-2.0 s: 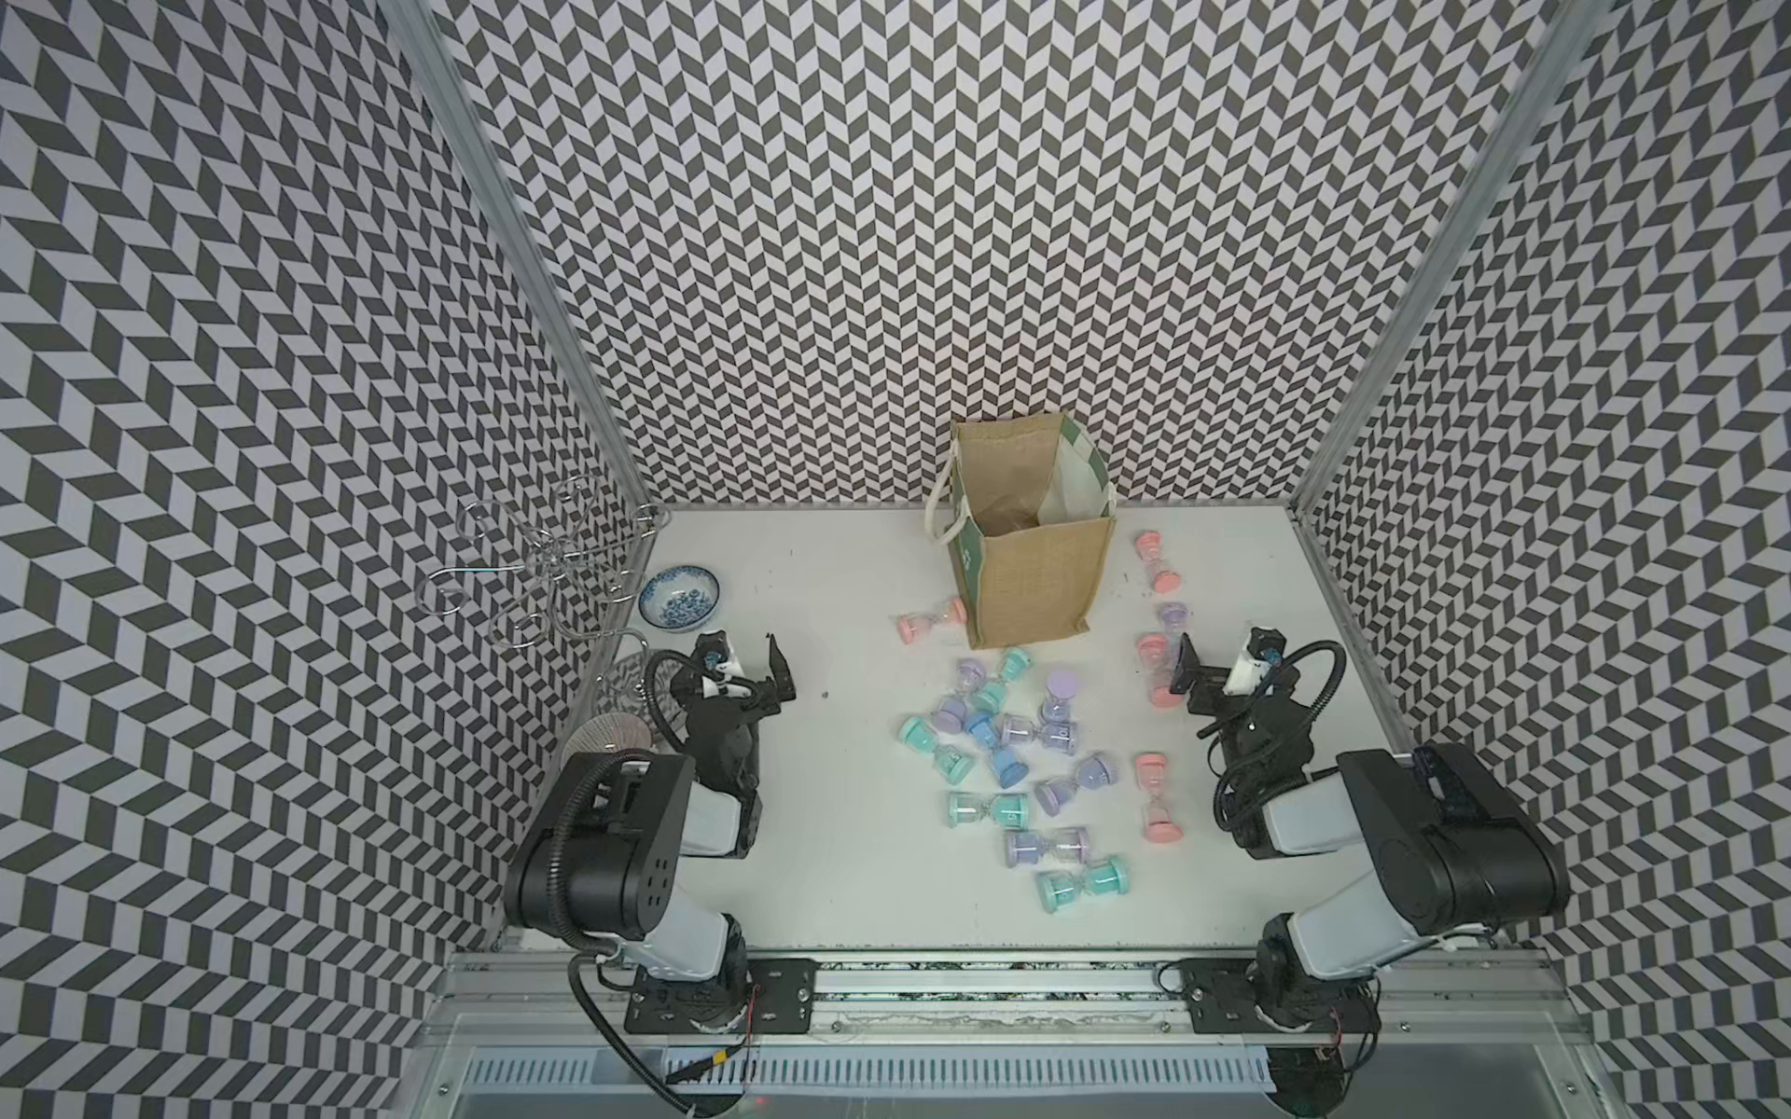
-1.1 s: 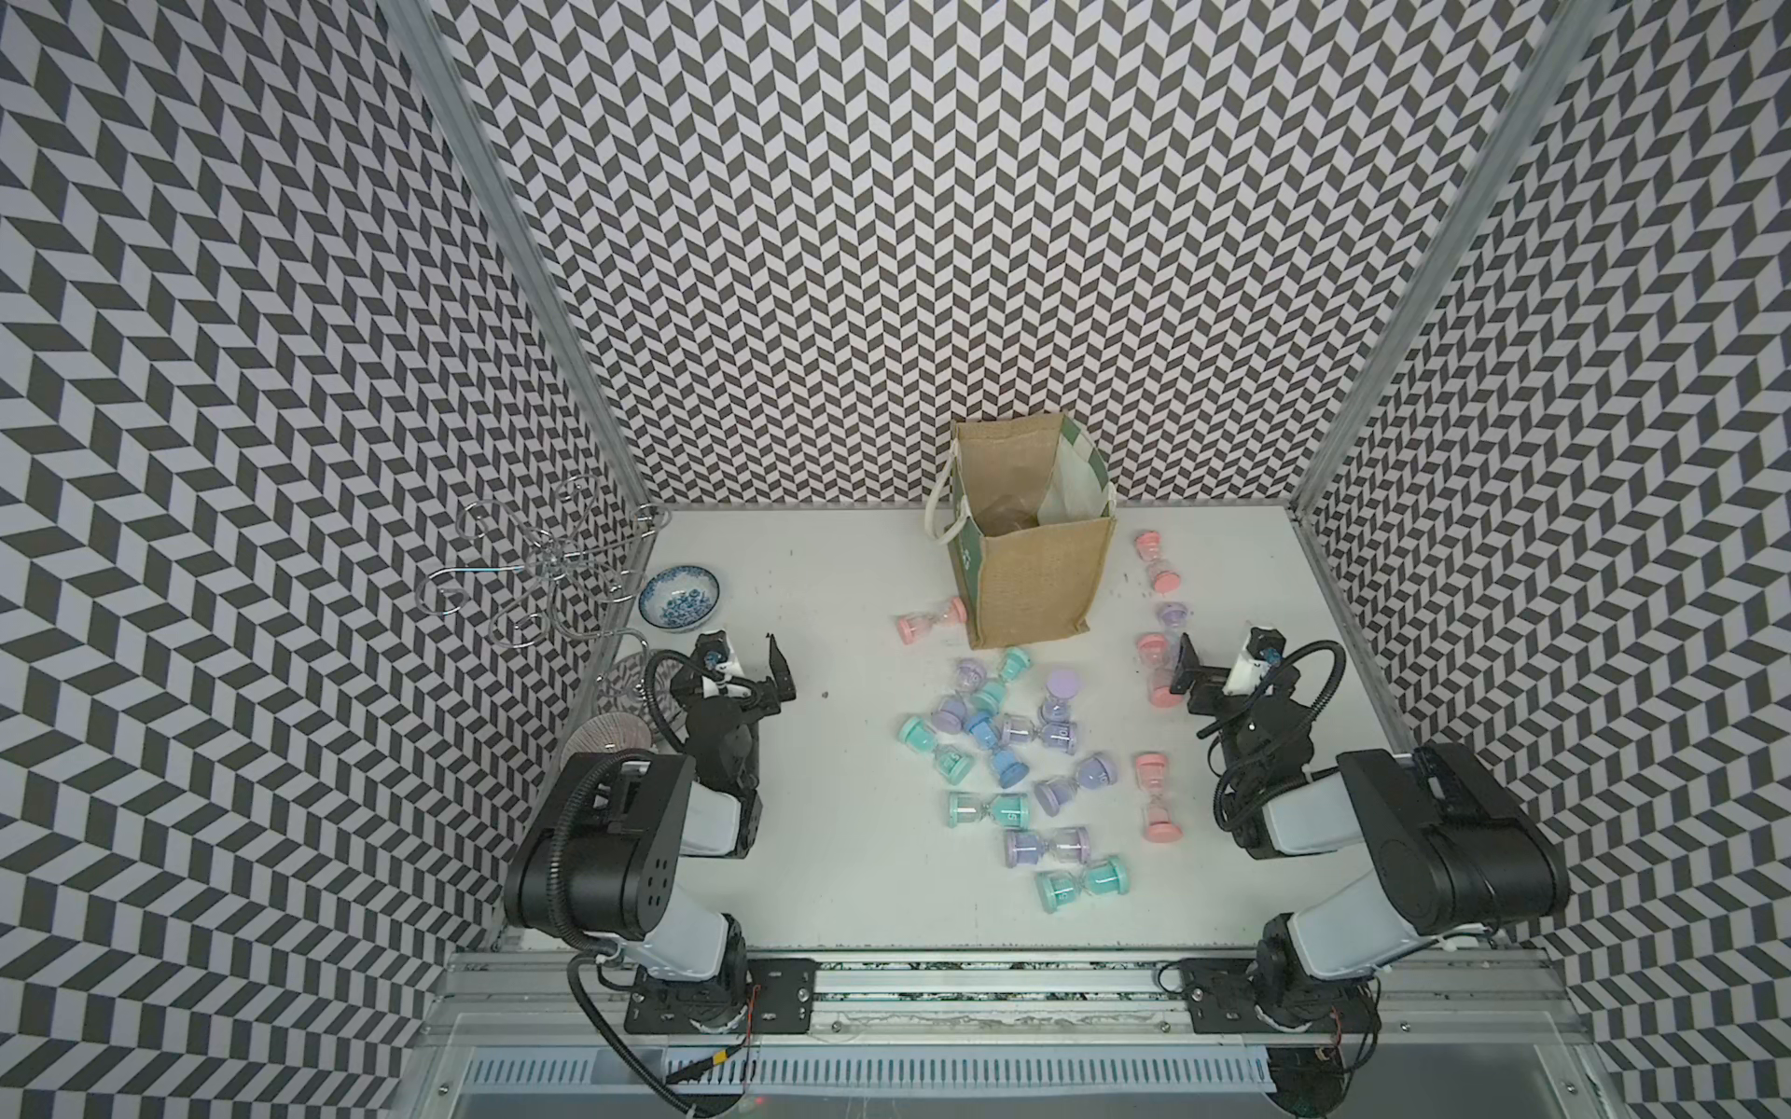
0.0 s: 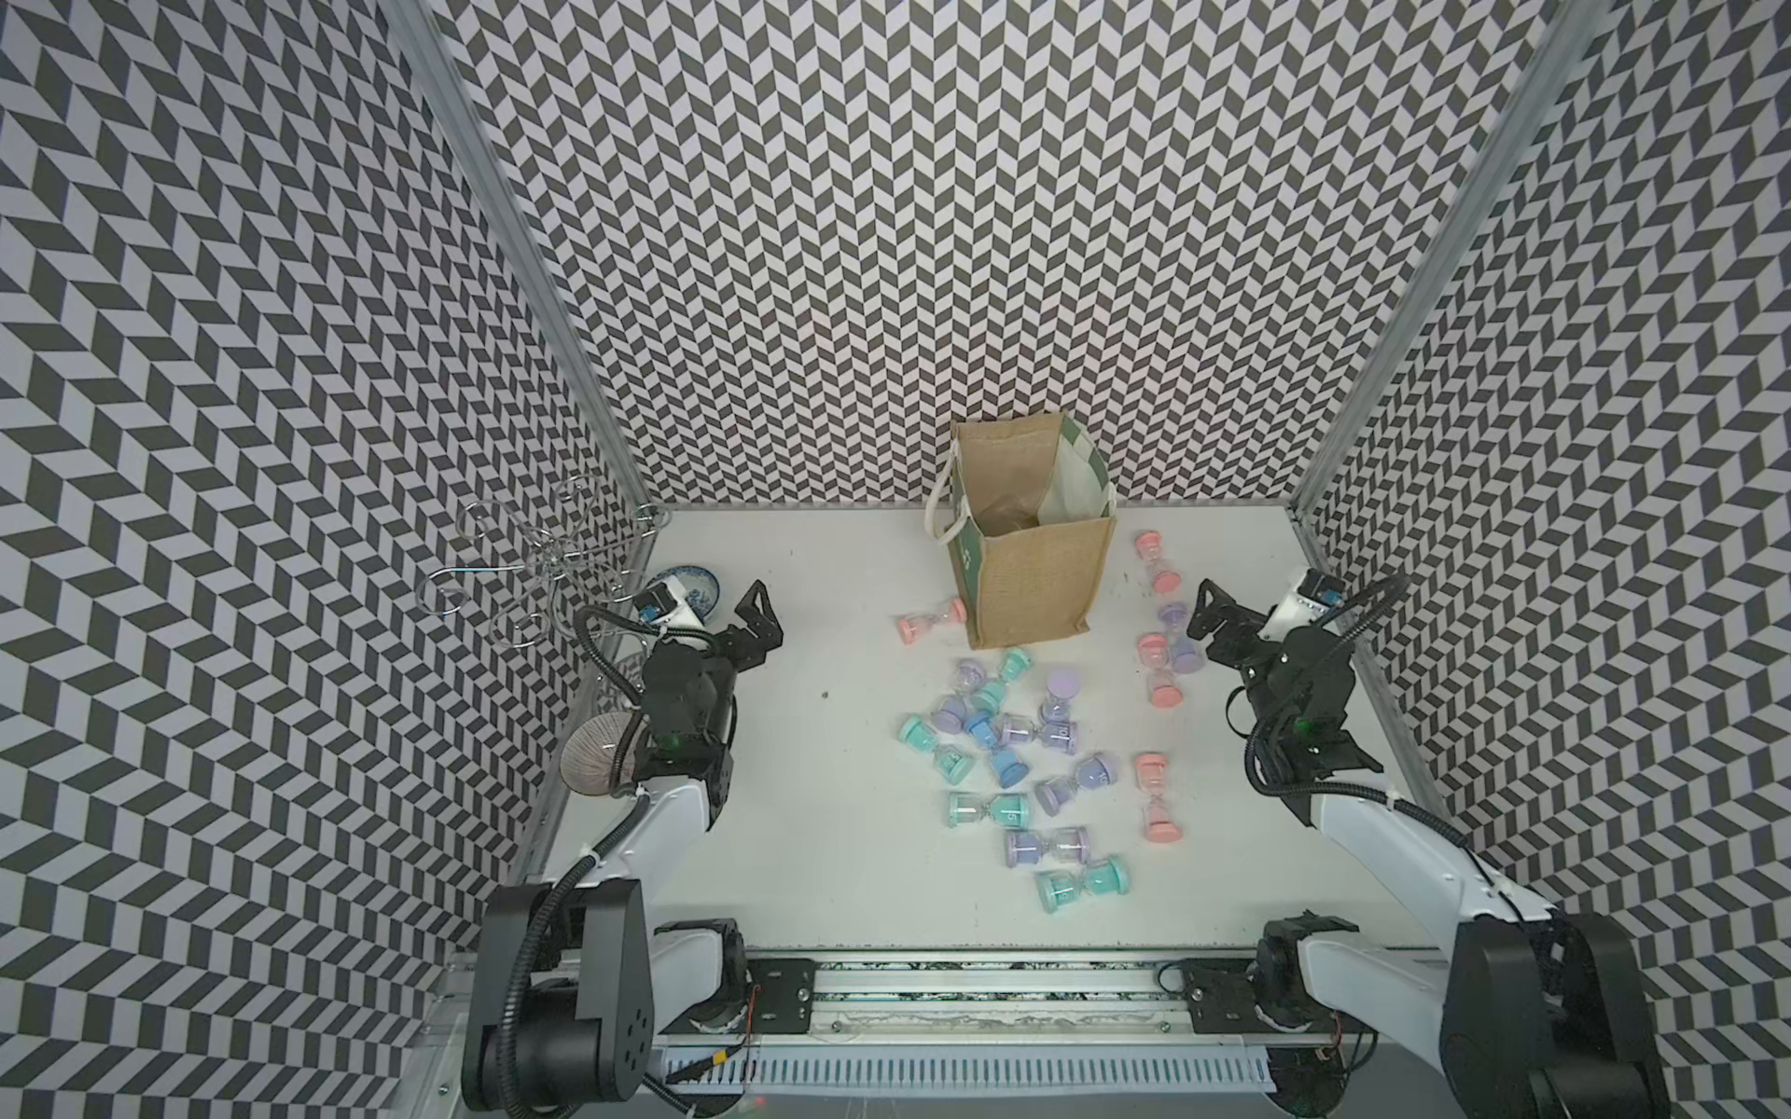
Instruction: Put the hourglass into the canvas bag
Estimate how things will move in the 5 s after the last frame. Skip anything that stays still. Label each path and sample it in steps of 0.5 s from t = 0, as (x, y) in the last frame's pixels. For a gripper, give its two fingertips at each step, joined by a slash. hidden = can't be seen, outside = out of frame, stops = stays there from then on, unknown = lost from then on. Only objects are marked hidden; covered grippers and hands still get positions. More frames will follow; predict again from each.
purple hourglass: (1061, 694) hidden hidden hidden hidden hidden hidden (1069, 573) (1046, 492) (1020, 475) (1013, 498)
left gripper: (674, 582)/(758, 579) (776, 612)/(822, 632) (877, 642)/(885, 685) (942, 663)/(927, 718) (954, 669)/(937, 722) (958, 663)/(939, 718) (959, 636)/(940, 694) (957, 579)/(940, 640) (955, 542)/(941, 599) stops
right gripper: (1206, 579)/(1287, 587) (1139, 614)/(1192, 637) (1073, 648)/(1096, 686) (1034, 670)/(1040, 717) (1038, 674)/(1044, 719) (1044, 671)/(1047, 715) (1049, 639)/(1057, 686) (1054, 560)/(1073, 613) (1040, 469)/(1059, 519) (1011, 450)/(1024, 494) (1020, 496)/(1029, 533)

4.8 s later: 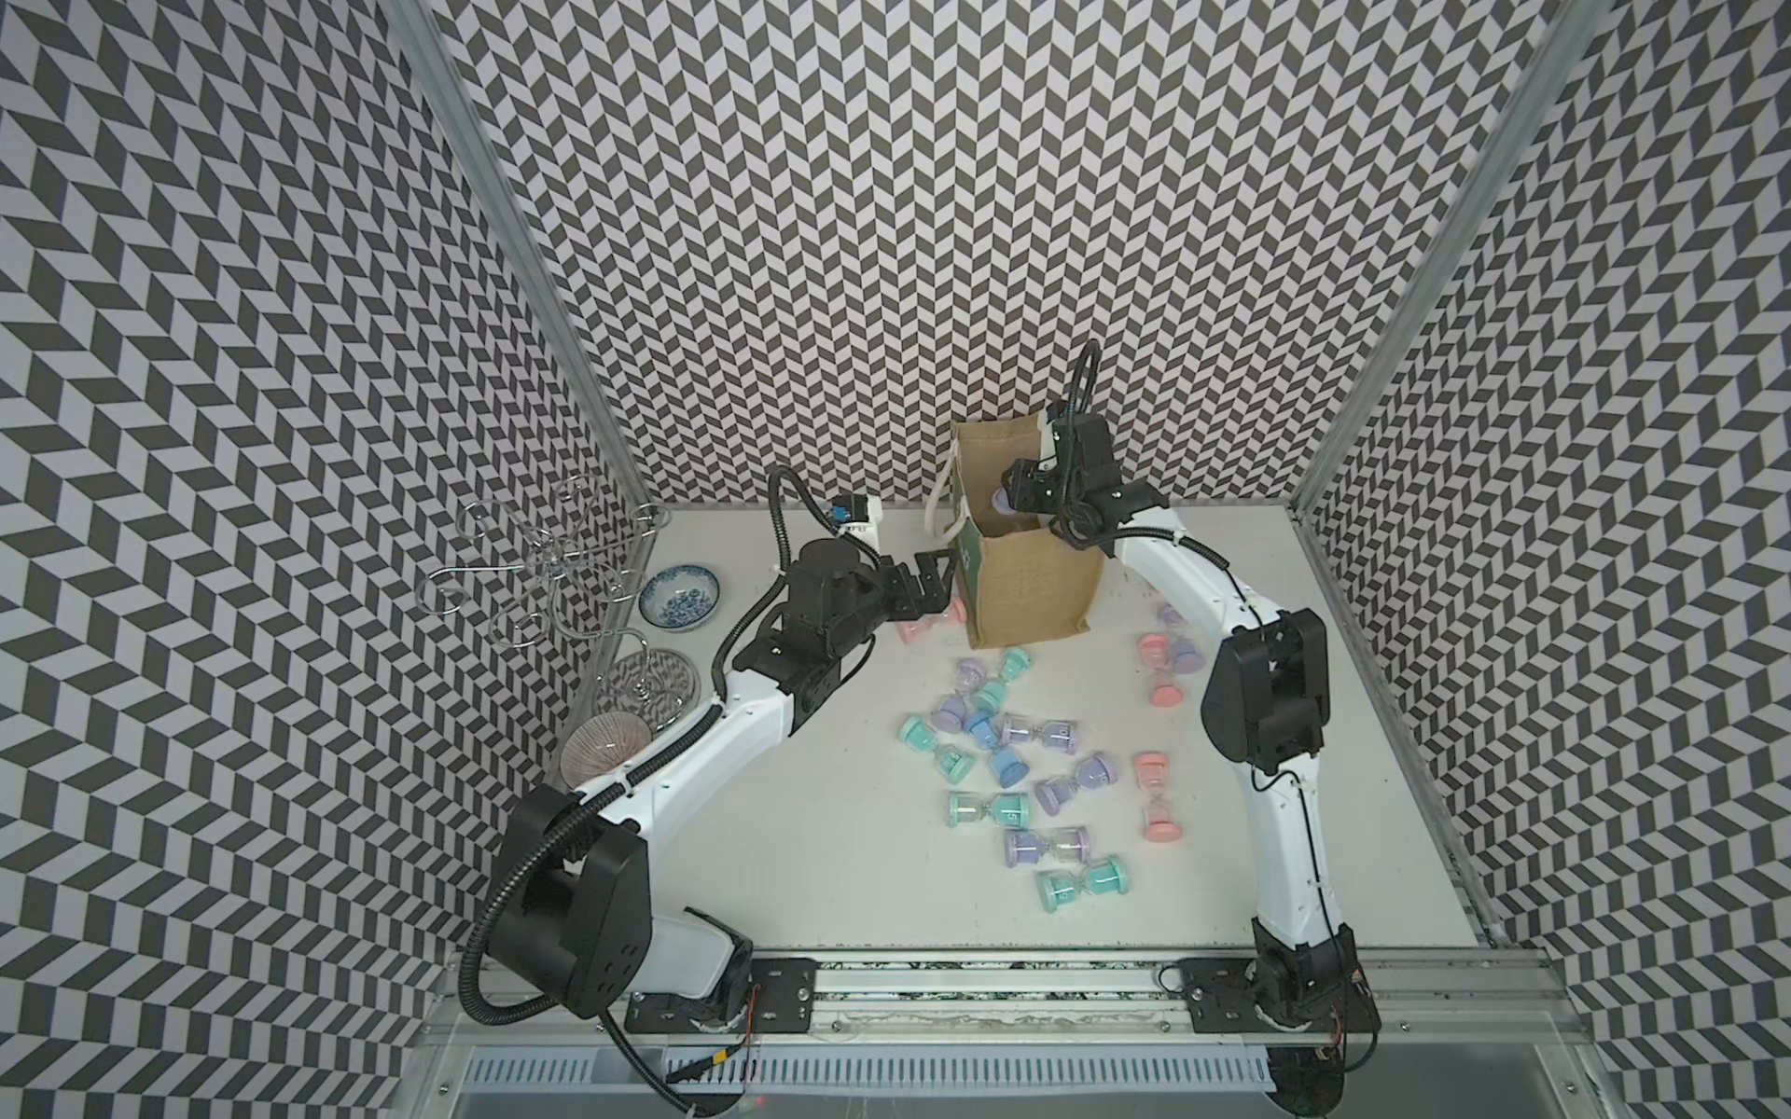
canvas bag: (1027, 532) (1044, 543) (1058, 543) stops
purple hourglass: (1013, 498) hidden hidden hidden hidden hidden hidden (1061, 540) stops
left gripper: (957, 551)/(946, 601) (957, 551)/(943, 601) (957, 555)/(943, 607) (953, 562)/(939, 616) (945, 570)/(931, 627) (937, 579)/(923, 638) (942, 626)/(927, 683) (946, 662)/(930, 718) stops
right gripper: (1002, 473)/(1013, 512) (1047, 532)/(1052, 565) (1043, 538)/(1050, 571) (1032, 539)/(1043, 577) (1017, 538)/(1032, 584) (1002, 537)/(1021, 590) (1014, 633)/(1029, 685) (1024, 713)/(1035, 763) stops

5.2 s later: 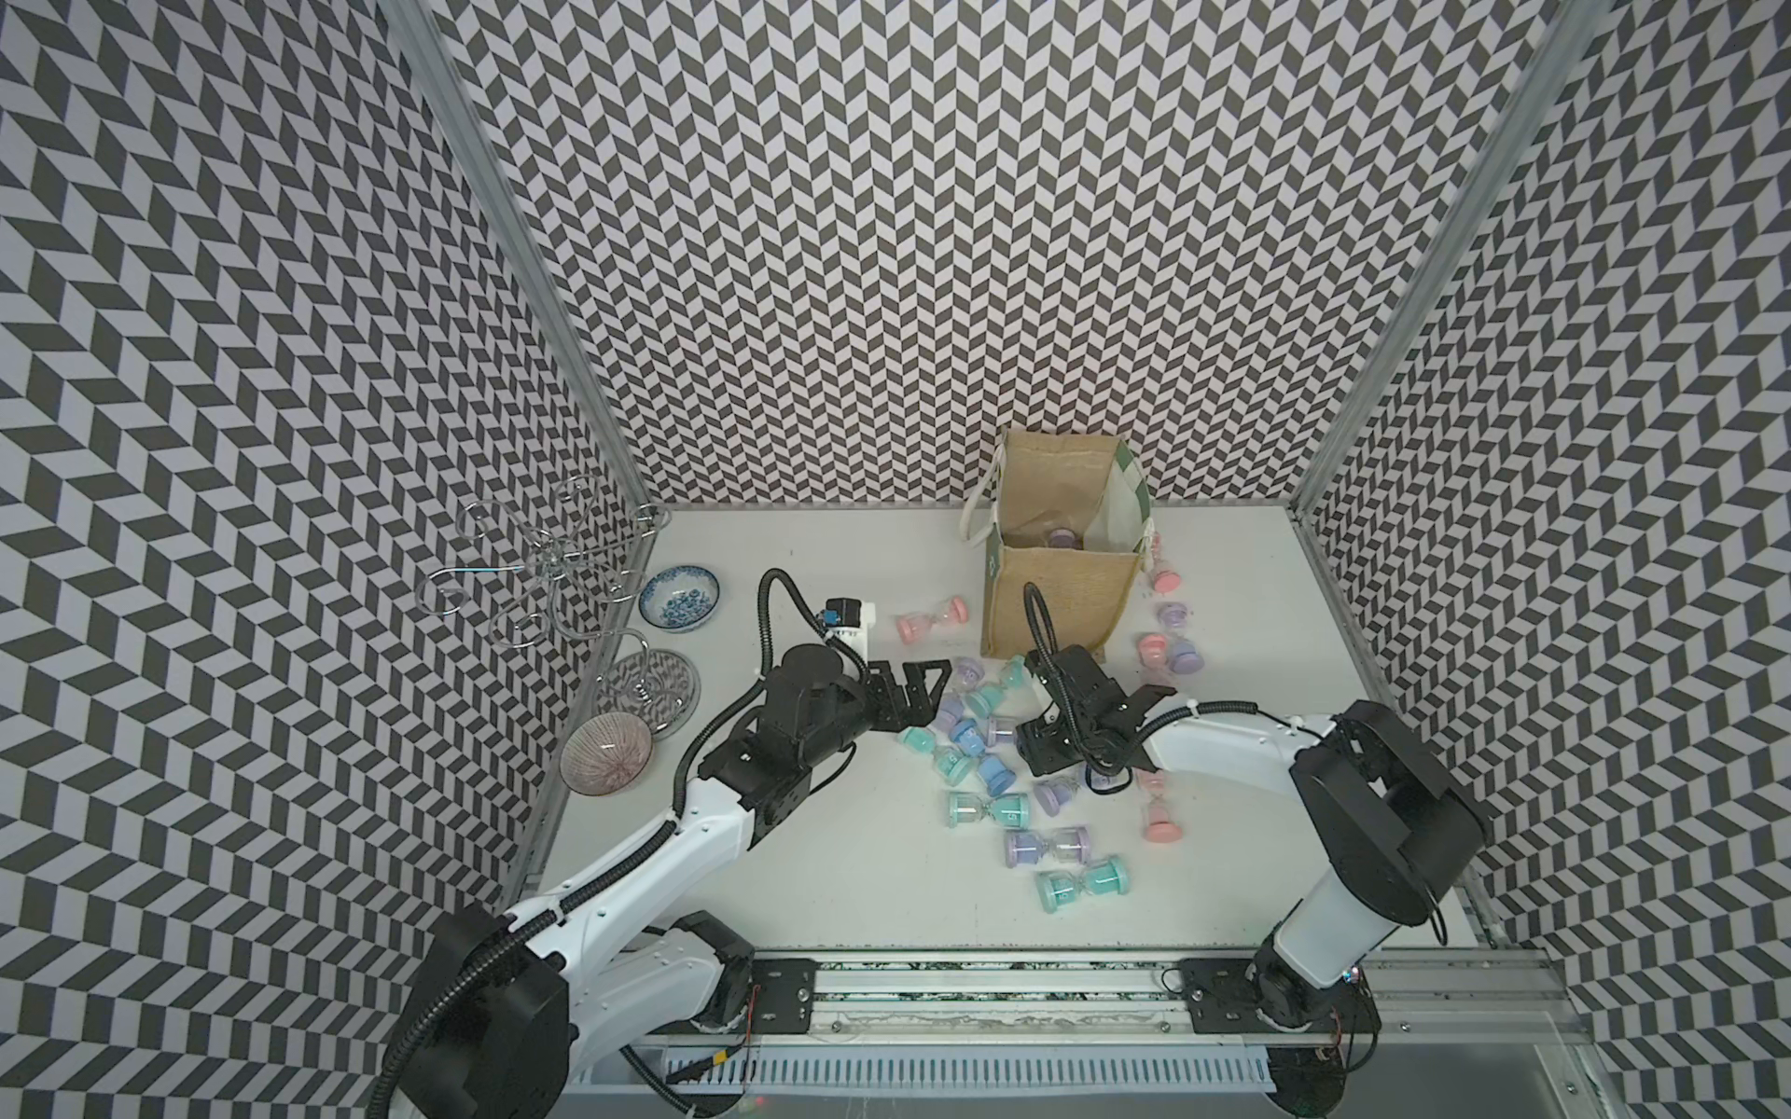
purple hourglass: (1021, 730) (1019, 727) (1016, 727) (1016, 727) (1016, 729) (1016, 730) (1015, 730) (1013, 730) (1022, 655) (1034, 561) (1057, 492)
left gripper: (951, 660)/(935, 713) (951, 657)/(935, 713) (951, 655)/(935, 713) (951, 655)/(935, 713) (948, 651)/(932, 711) (943, 646)/(929, 708) (945, 646)/(930, 707) (948, 646)/(932, 705) (951, 625)/(934, 685) (953, 598)/(936, 659) (969, 577)/(952, 639)
right gripper: (1016, 725)/(1033, 772) (1013, 719)/(1027, 764) (1018, 717)/(1032, 761) (1019, 714)/(1033, 759) (1007, 715)/(1025, 756) (995, 718)/(1017, 755) (1005, 730)/(1023, 768) (1009, 730)/(1026, 767) (1020, 663)/(1040, 702) (1033, 579)/(1057, 622) (1057, 508)/(1072, 550)

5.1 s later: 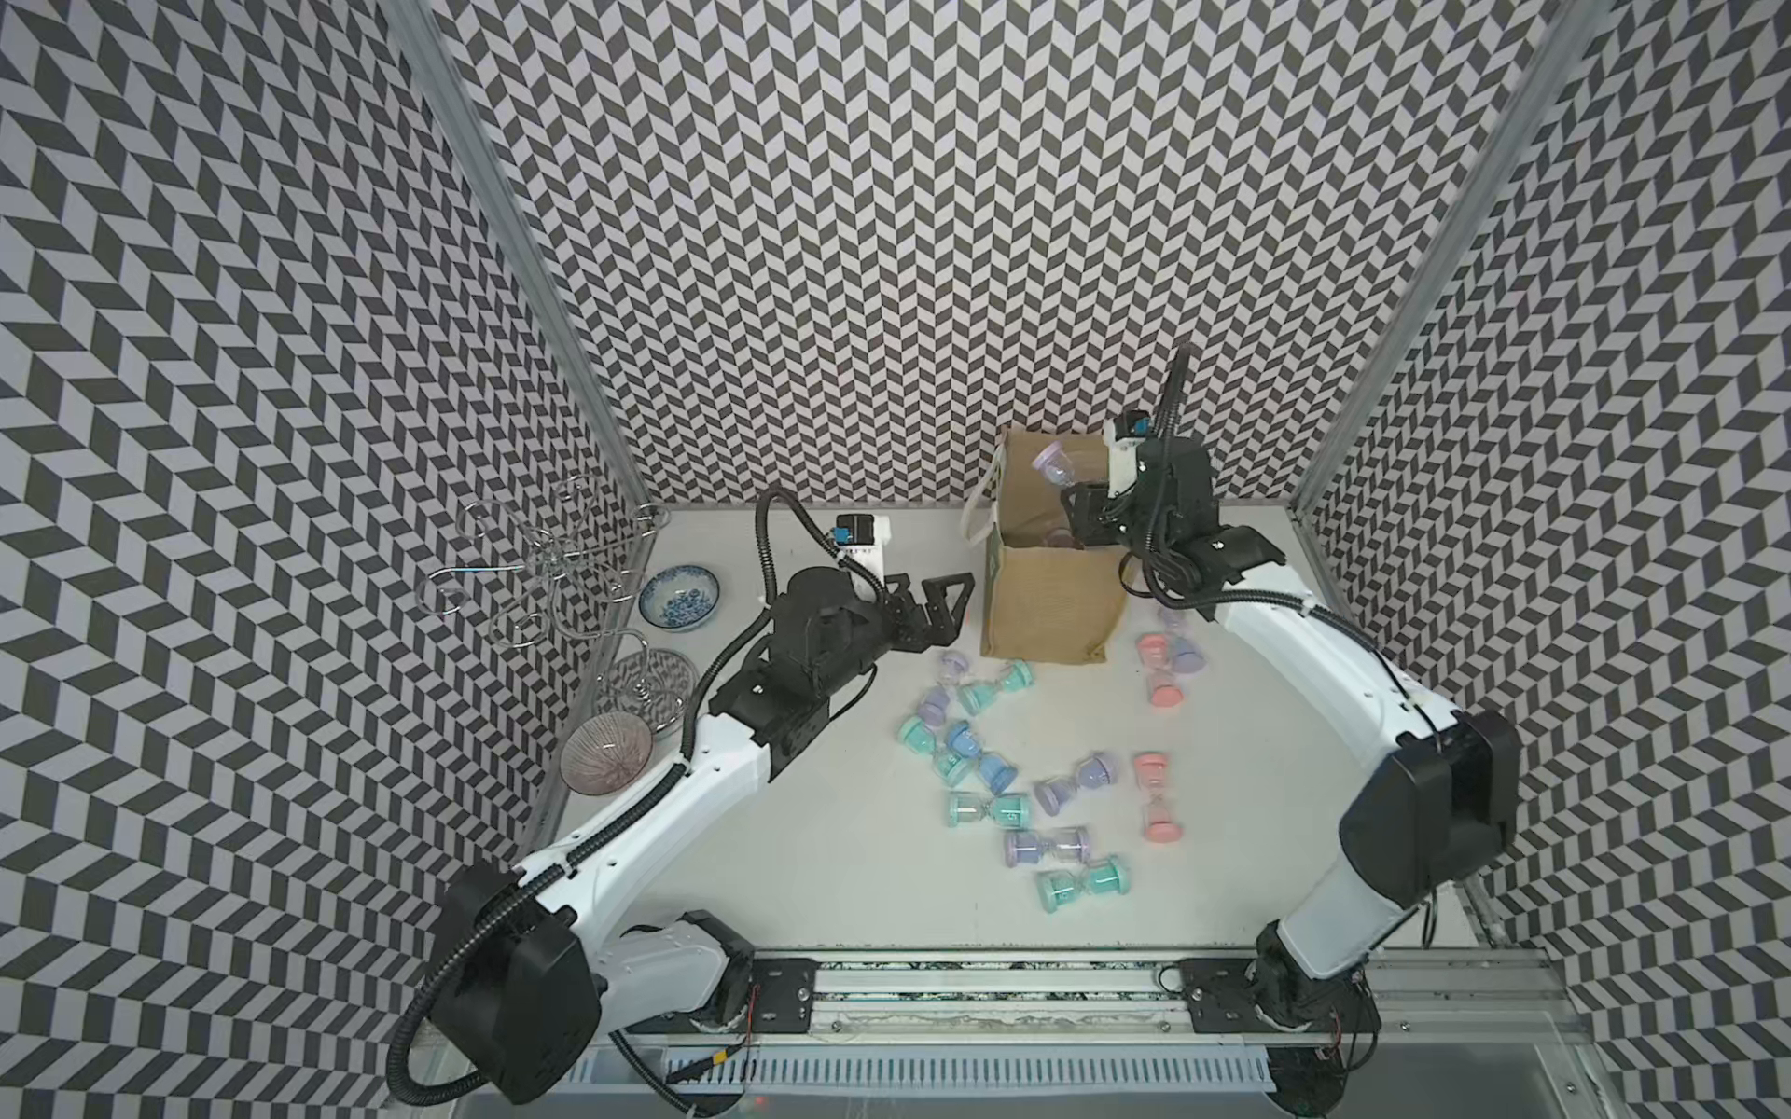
purple hourglass: (1063, 481) (1040, 493) (1031, 533) hidden hidden hidden hidden hidden hidden hidden hidden
left gripper: (974, 573)/(957, 635) (983, 585)/(966, 640) (987, 594)/(971, 645) (988, 595)/(971, 645) (986, 589)/(969, 641) (974, 591)/(957, 649) (956, 630)/(936, 690) (944, 679)/(925, 736) stops
right gripper: (1063, 495)/(1075, 537) (1040, 502)/(1049, 539) (1031, 537)/(1044, 567) (1035, 546)/(1049, 576) (1034, 523)/(1045, 562) (1021, 521)/(1030, 570) (997, 627)/(1014, 676) (981, 746)/(1003, 792) (974, 781)/(995, 825) stops

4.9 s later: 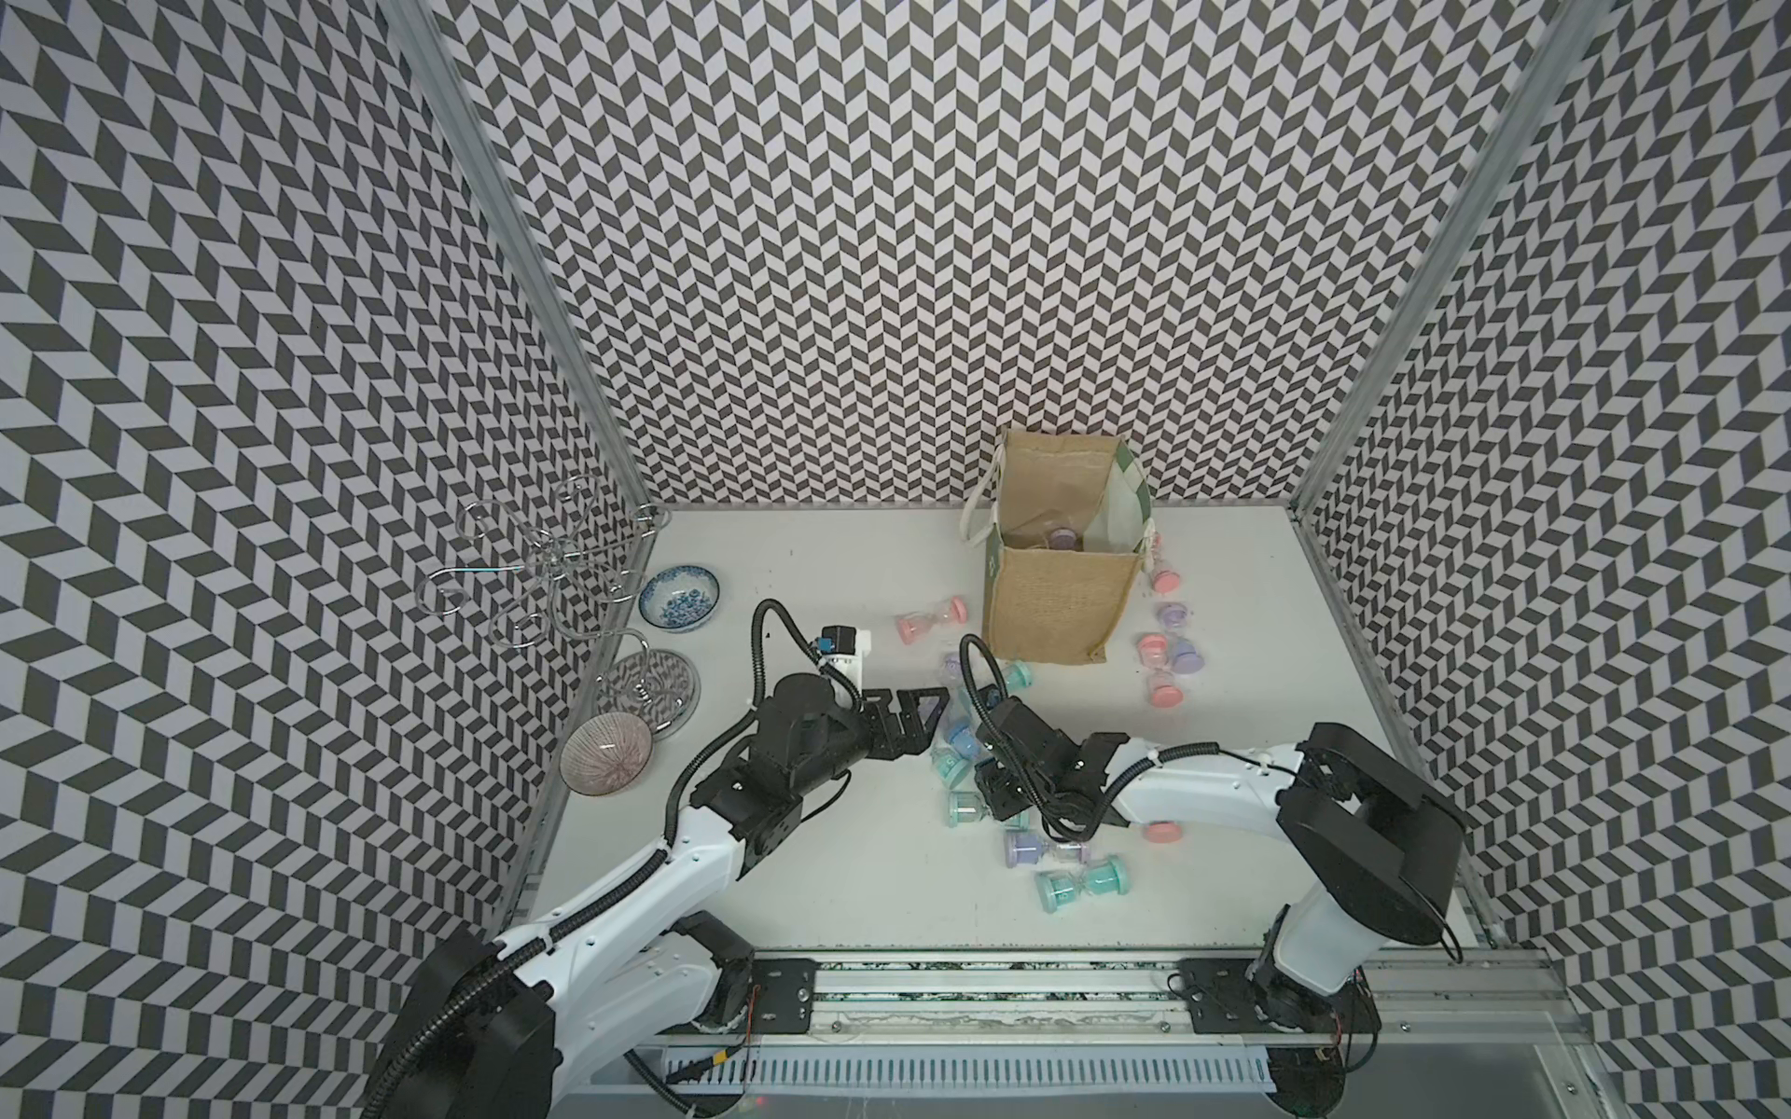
blue hourglass: (979, 755) (977, 753) (982, 685) (1023, 594) (1064, 502) (1051, 488) (1045, 522) hidden hidden hidden hidden
left gripper: (949, 688)/(929, 744) (949, 683)/(932, 739) (951, 638)/(932, 699) (964, 625)/(946, 684) (977, 612)/(960, 669) (988, 611)/(971, 664) (988, 617)/(969, 670) (982, 614)/(962, 671) (973, 608)/(954, 670) (964, 603)/(945, 669) (944, 636)/(926, 702)
right gripper: (974, 769)/(993, 814) (971, 767)/(993, 811) (979, 716)/(1007, 764) (1016, 622)/(1034, 667) (1053, 528)/(1061, 570) (1042, 506)/(1048, 544) (1034, 532)/(1042, 564) (1035, 536)/(1044, 571) (1034, 530)/(1045, 572) (1033, 524)/(1046, 573) (1000, 629)/(1022, 678)

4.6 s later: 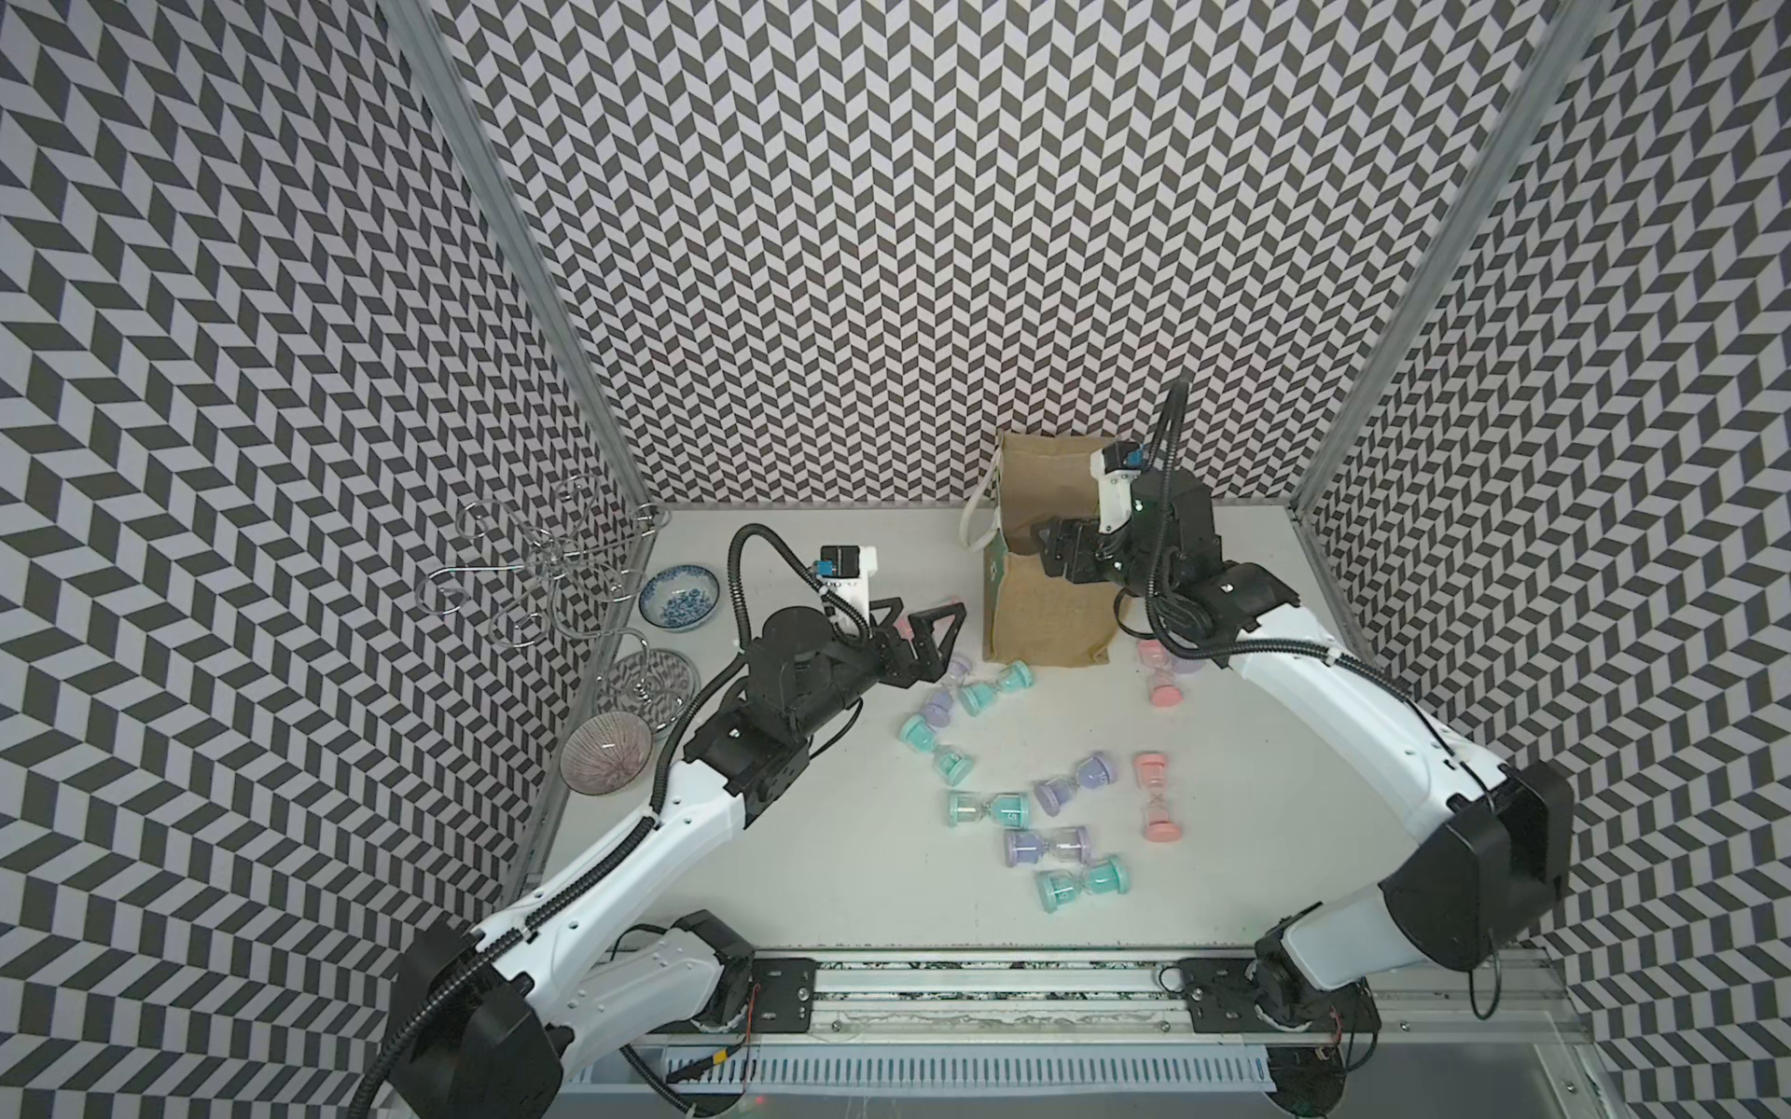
teal hourglass: (935, 750) (935, 750) (935, 750) (935, 750) (935, 750) (937, 749) (937, 747) (932, 697) (988, 554) (1038, 491) (1051, 480)
left gripper: (963, 601)/(943, 669) (939, 645)/(921, 711) (919, 684)/(902, 748) (911, 702)/(895, 763) (907, 699)/(895, 761) (907, 697)/(893, 761) (907, 697)/(893, 761) (901, 669)/(890, 736) (901, 632)/(890, 705) (934, 619)/(921, 685) (967, 616)/(950, 675)
right gripper: (1033, 523)/(1047, 573) (992, 655)/(1016, 704) (955, 765)/(985, 812) (935, 779)/(959, 824) (925, 760)/(947, 805) (929, 758)/(951, 802) (926, 755)/(951, 800) (929, 719)/(960, 764) (977, 582)/(1010, 638) (1028, 517)/(1046, 566) (1040, 498)/(1049, 541)

